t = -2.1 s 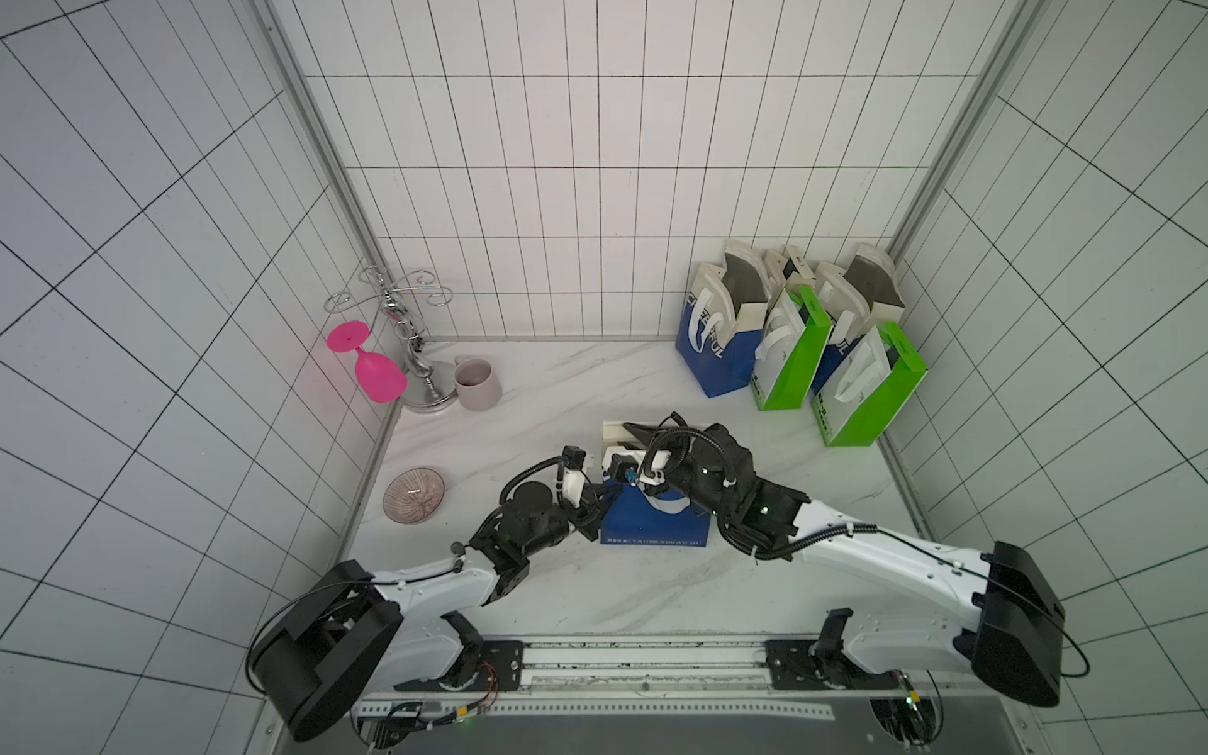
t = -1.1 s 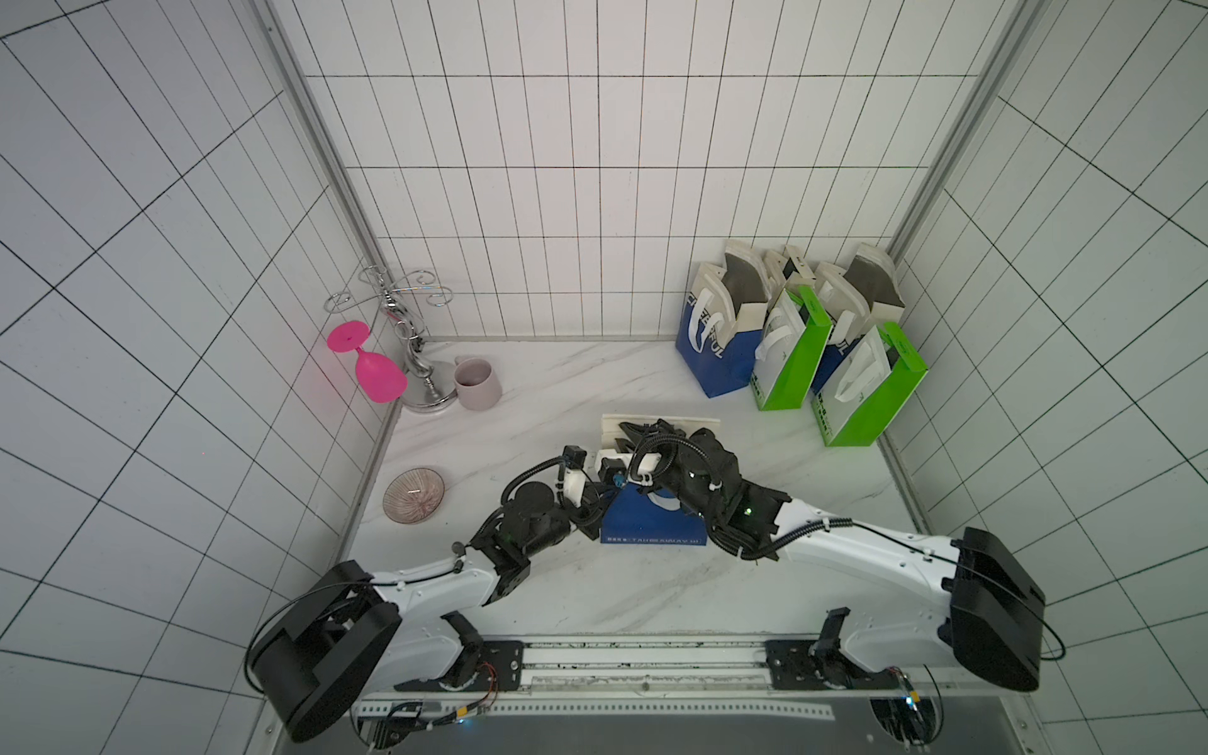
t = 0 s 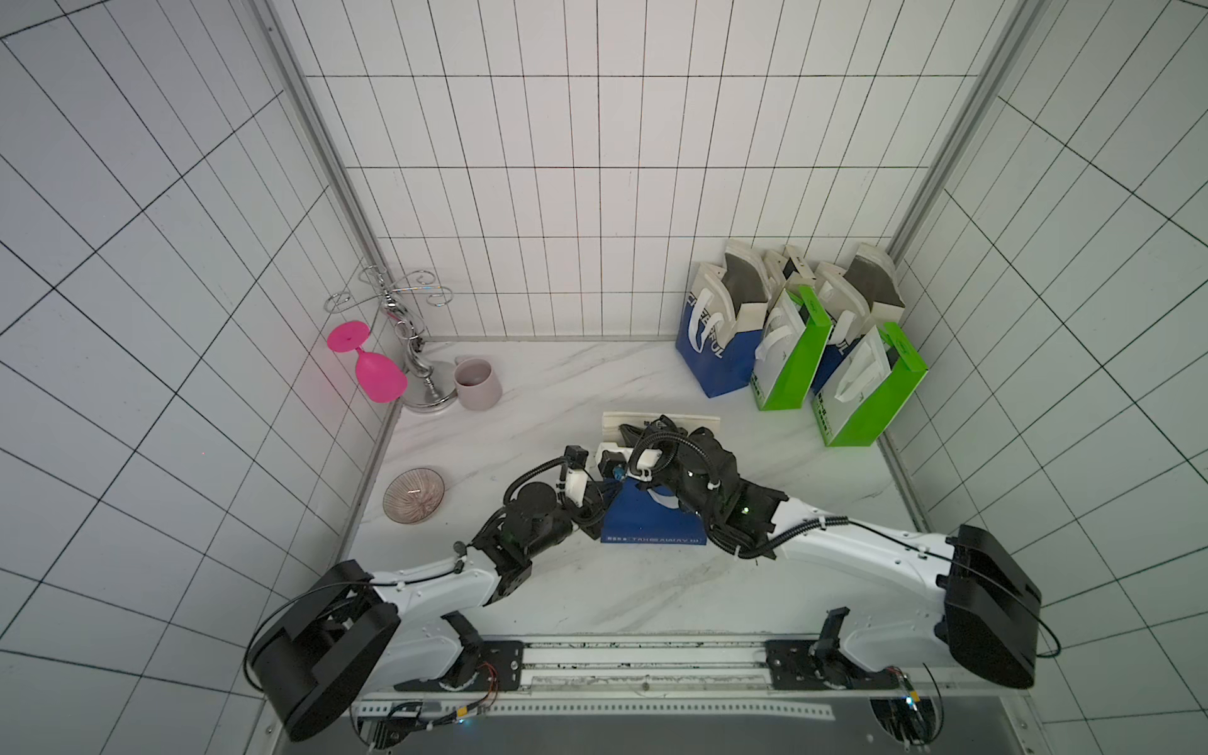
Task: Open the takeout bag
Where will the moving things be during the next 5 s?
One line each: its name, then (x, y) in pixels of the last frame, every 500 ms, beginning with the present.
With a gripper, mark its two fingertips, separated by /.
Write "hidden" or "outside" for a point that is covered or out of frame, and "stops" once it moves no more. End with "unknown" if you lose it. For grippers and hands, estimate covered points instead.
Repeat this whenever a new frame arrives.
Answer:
robot's right gripper: (626, 425)/(626, 425) (628, 420)/(628, 420) (625, 413)/(625, 413) (623, 409)/(623, 409) (622, 403)/(622, 403) (627, 395)/(627, 395) (650, 346)/(650, 346) (633, 435)/(640, 414) (623, 449)/(626, 430) (616, 432)/(619, 416) (615, 433)/(616, 424)

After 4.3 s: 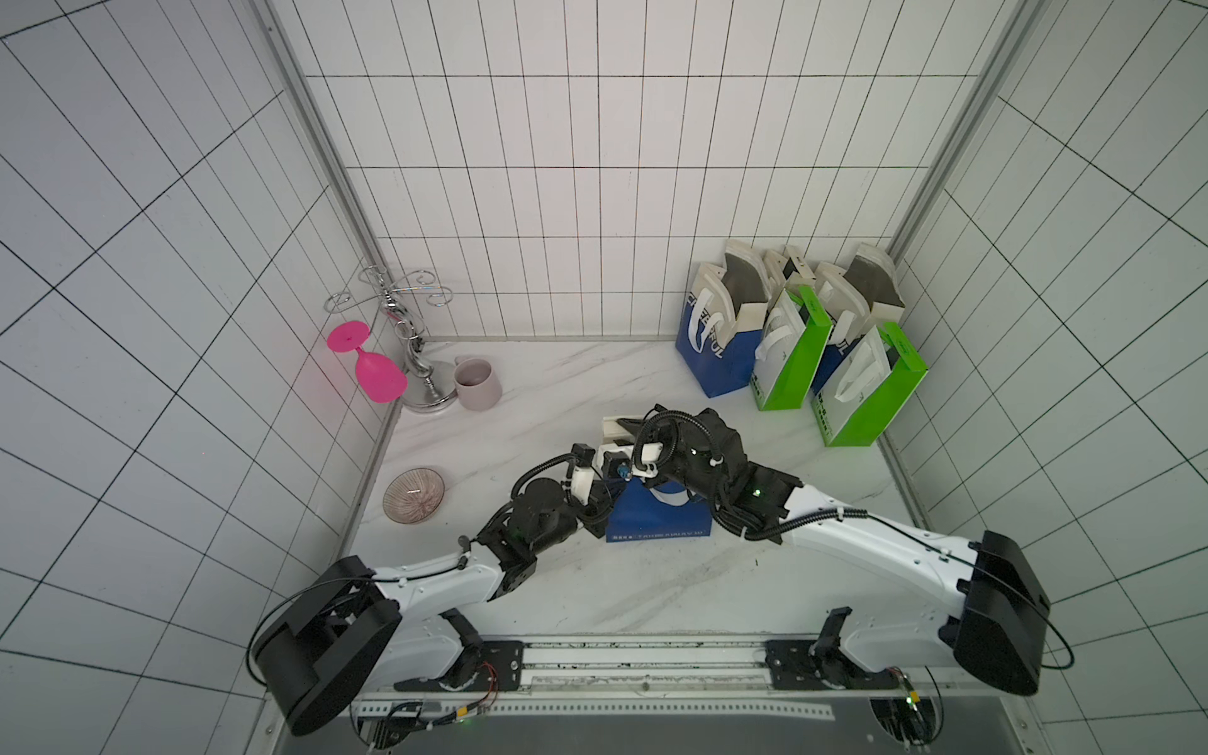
robot's right gripper: (618, 438)/(621, 421) (615, 431)/(618, 419) (614, 427)/(615, 418) (615, 422)/(616, 416) (616, 415)/(616, 415) (618, 412)/(618, 412) (626, 408)/(626, 408) (631, 397)/(631, 397) (629, 393)/(629, 393) (630, 397)/(630, 397) (644, 411)/(646, 401)

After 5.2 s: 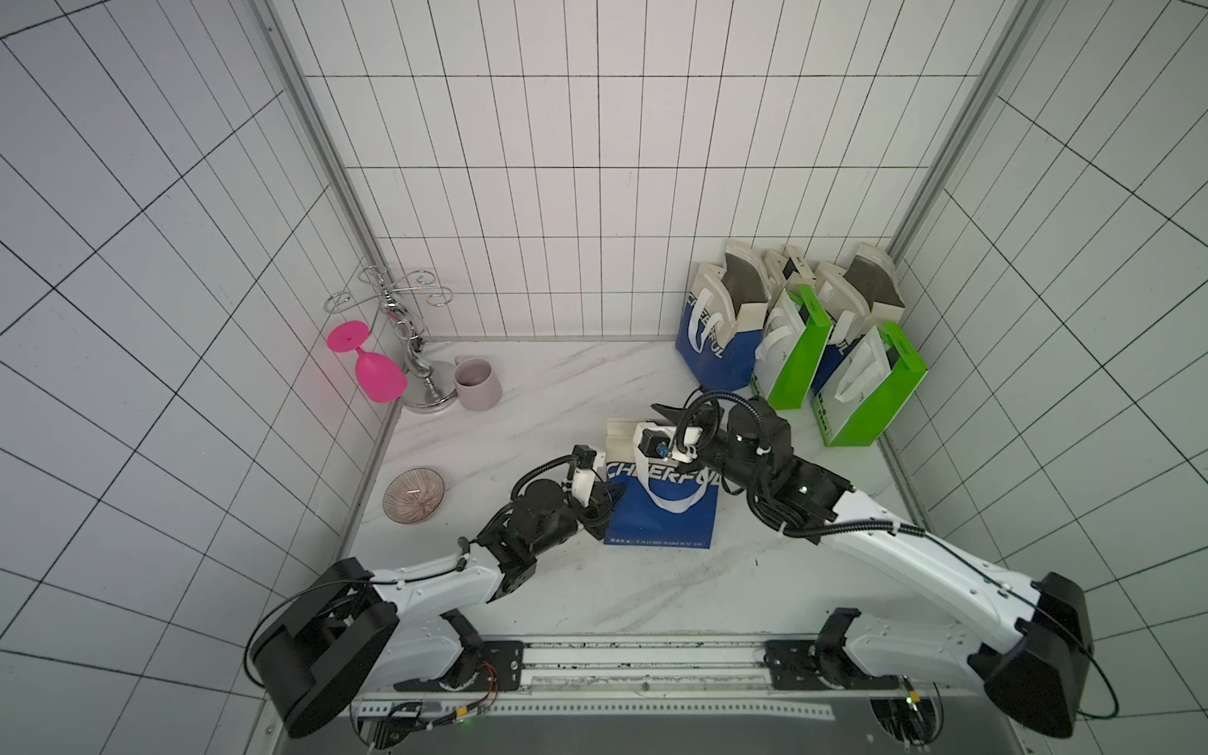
robot's right gripper: (649, 421)/(654, 407) (650, 445)/(653, 430) (648, 440)/(649, 426) (647, 439)/(648, 426) (644, 427)/(645, 417) (642, 421)/(642, 420) (641, 412)/(641, 412) (649, 406)/(649, 406) (636, 437)/(641, 421) (622, 441)/(626, 424) (618, 427)/(622, 412)

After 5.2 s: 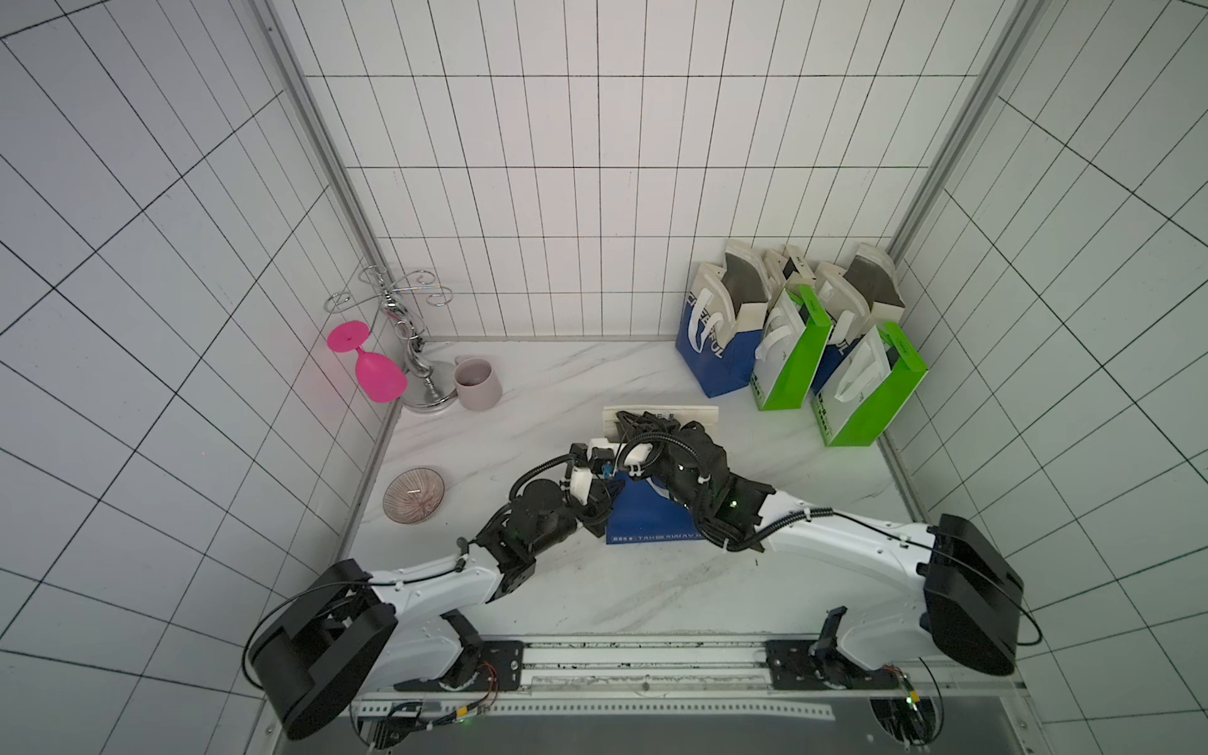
blue and beige takeout bag: (661, 476) (662, 479) (661, 485) (659, 472) (658, 450) (664, 473) (677, 494) (674, 489) stops
robot's left gripper: (623, 483)/(623, 484) (623, 483)/(623, 484) (618, 481)/(618, 481) (619, 484)/(619, 484) (611, 483)/(626, 494) (596, 444)/(626, 467) (618, 432)/(647, 464) (631, 425)/(648, 445) (641, 433)/(641, 434) stops
robot's right gripper: (621, 418)/(623, 412) (625, 417)/(625, 417) (645, 393)/(645, 392) (642, 400)/(642, 400) (647, 405)/(647, 405) (658, 426)/(658, 426) (655, 434)/(655, 434) (653, 437)/(653, 437) (651, 437)/(651, 430) (662, 450)/(666, 435) (670, 438)/(674, 428)

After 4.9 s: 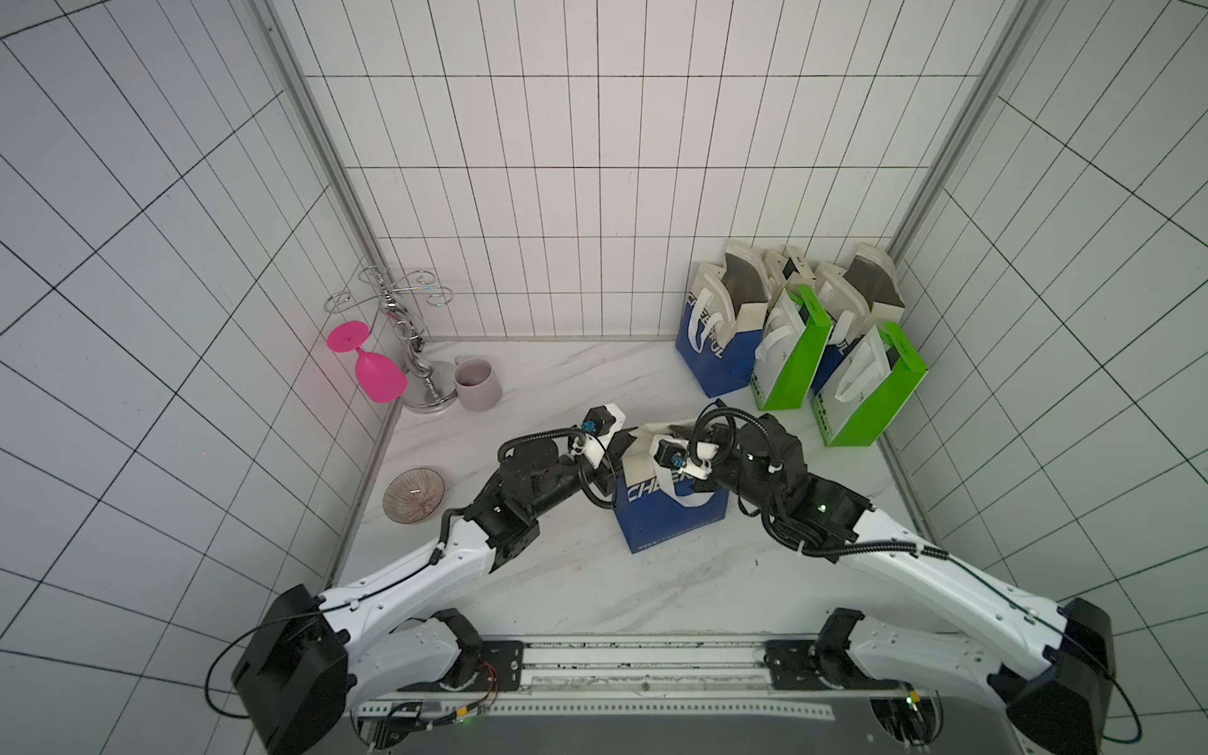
robot's left gripper: (638, 431)/(638, 431) (631, 426)/(639, 434) (597, 480)/(621, 506) (623, 505)/(641, 526) (642, 496)/(643, 496) (638, 487)/(638, 487) (631, 489)/(632, 489) (621, 489)/(629, 496) (607, 422)/(643, 453) (632, 421)/(661, 452) (649, 430)/(650, 431)
robot's right gripper: (670, 437)/(674, 427) (670, 433)/(670, 433) (671, 434)/(671, 434) (671, 436)/(671, 436) (675, 429)/(675, 429) (672, 409)/(672, 409) (677, 395)/(677, 395) (669, 399)/(669, 399) (678, 412)/(678, 412) (678, 417)/(678, 417) (678, 417)/(681, 404)

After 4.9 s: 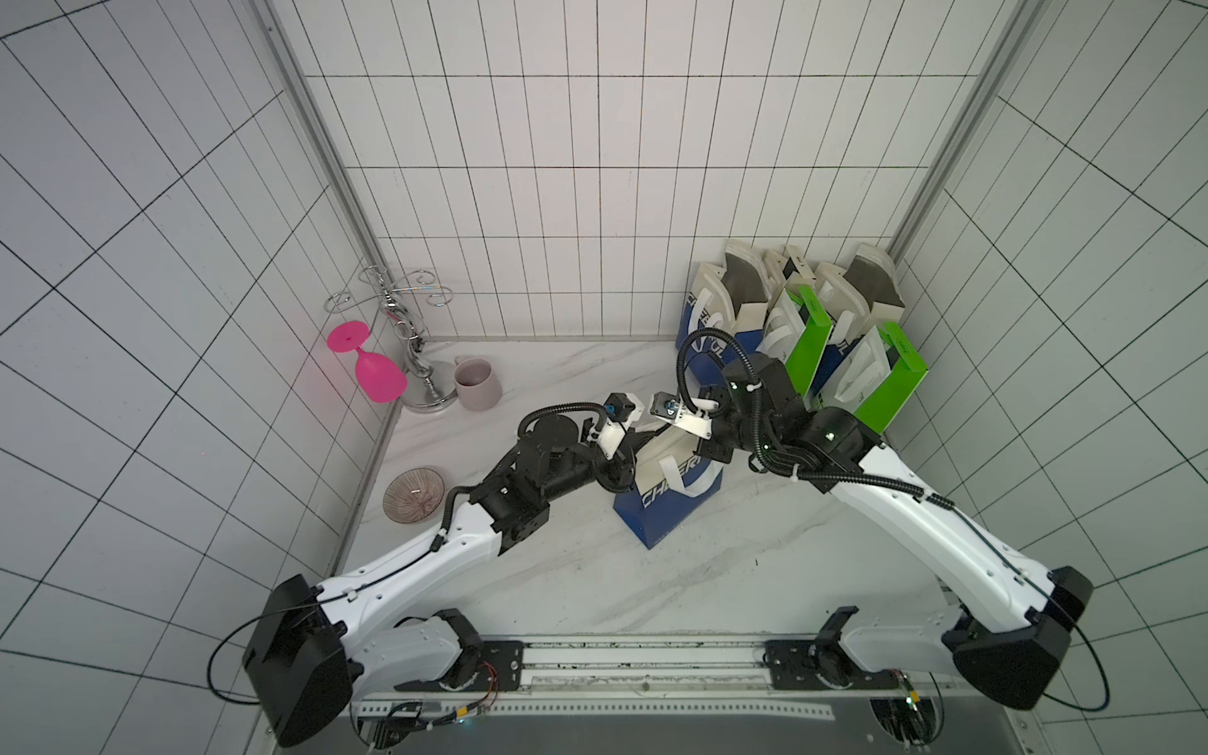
blue and beige takeout bag: (666, 479) (666, 479) (666, 479) (666, 479) (668, 479) (673, 475) (667, 469) (671, 461) (678, 447) (704, 425) (721, 406)
robot's left gripper: (651, 432)/(651, 433) (648, 429)/(649, 430) (648, 430)/(648, 430) (607, 433)/(639, 467) (630, 506)/(657, 536) (646, 496)/(647, 497) (631, 483)/(631, 483) (632, 482)/(632, 482) (626, 486)/(630, 489) (612, 463)/(637, 481) (610, 461)/(635, 479)
robot's right gripper: (678, 417)/(678, 416) (688, 434)/(695, 417) (689, 421)/(692, 414) (688, 418)/(688, 418) (691, 421)/(691, 421) (697, 422)/(697, 422) (699, 414)/(699, 414) (699, 394)/(699, 394) (703, 373)/(703, 373) (733, 348)/(733, 348) (750, 322)/(750, 322)

